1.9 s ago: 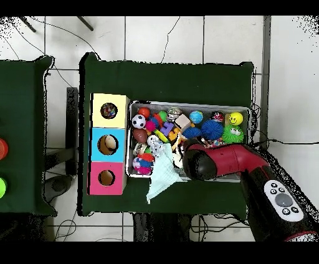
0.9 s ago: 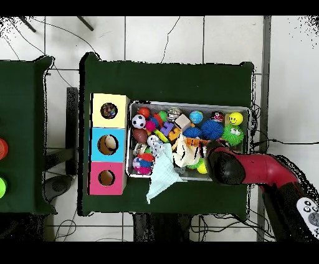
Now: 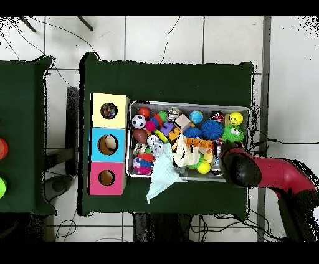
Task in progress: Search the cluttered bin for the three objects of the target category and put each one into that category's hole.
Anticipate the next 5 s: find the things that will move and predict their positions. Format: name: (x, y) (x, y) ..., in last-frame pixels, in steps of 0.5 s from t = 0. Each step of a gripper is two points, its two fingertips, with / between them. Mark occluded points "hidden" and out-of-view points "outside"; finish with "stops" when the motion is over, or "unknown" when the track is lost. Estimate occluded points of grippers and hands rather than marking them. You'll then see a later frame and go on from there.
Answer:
gripper: (218, 141)/(228, 140) (214, 138)/(223, 137) (217, 143)/(227, 142) (224, 145)/(234, 145) (229, 147)/(239, 149) (229, 150)/(239, 152) (230, 152)/(239, 155) (233, 154)/(242, 158) (227, 156)/(236, 160) (226, 155)/(234, 159) (221, 153)/(228, 157)

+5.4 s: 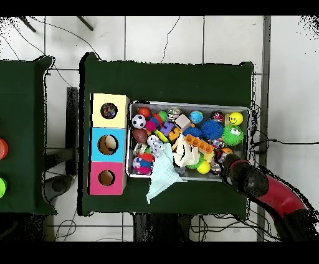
long orange toy brick: (199, 144) (197, 143) (196, 142) (194, 140) (190, 141) (190, 141) (190, 140) (192, 140) (195, 142) stops
gripper: (217, 150)/(224, 154) (214, 149)/(222, 153) (214, 149)/(221, 153) (208, 147)/(215, 150) (204, 147)/(212, 150) (204, 144)/(212, 147) (205, 143)/(214, 145) (208, 141)/(216, 143) (210, 139)/(218, 142) stops

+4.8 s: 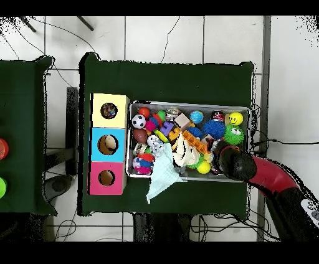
gripper: (211, 140)/(219, 142) (212, 140)/(220, 143) (212, 141)/(221, 143) (213, 141)/(221, 143) (213, 140)/(221, 142) (219, 140)/(219, 140) (220, 140)/(220, 140) (219, 138)/(219, 138) (217, 136)/(217, 136) (214, 131)/(214, 131) (213, 131)/(213, 131)

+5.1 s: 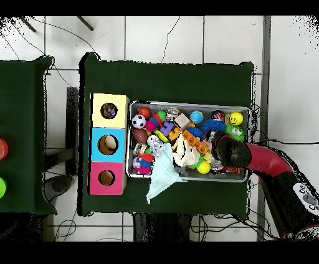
gripper: (214, 131)/(214, 131) (214, 132)/(214, 132) (215, 134)/(215, 134) (213, 143)/(213, 143) (212, 151)/(212, 151) (213, 152)/(213, 152) (213, 152)/(213, 152) (209, 147)/(217, 150) stops

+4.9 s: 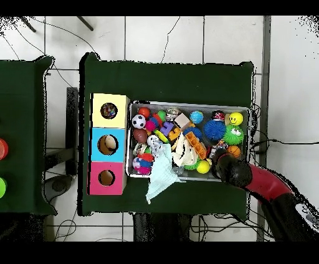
gripper: (210, 148)/(218, 150) (213, 149)/(221, 152) (217, 152)/(225, 155) (222, 156)/(230, 159) (226, 157)/(226, 158) (226, 150)/(226, 150) (227, 148)/(227, 148) (232, 150)/(232, 150) (235, 149)/(235, 149) (236, 148)/(236, 148) (230, 146)/(237, 148)

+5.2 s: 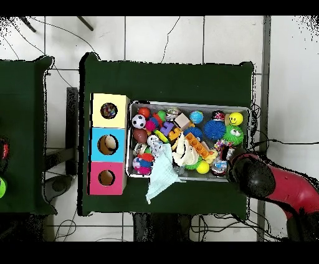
gripper: (229, 146)/(239, 148) (227, 146)/(237, 148) (225, 141)/(235, 143) (222, 137)/(231, 138) (218, 133)/(227, 134) (217, 129)/(226, 130) (222, 128)/(231, 129) (233, 133)/(242, 134) (231, 138)/(240, 139) (228, 142)/(237, 143) (225, 145)/(234, 146)

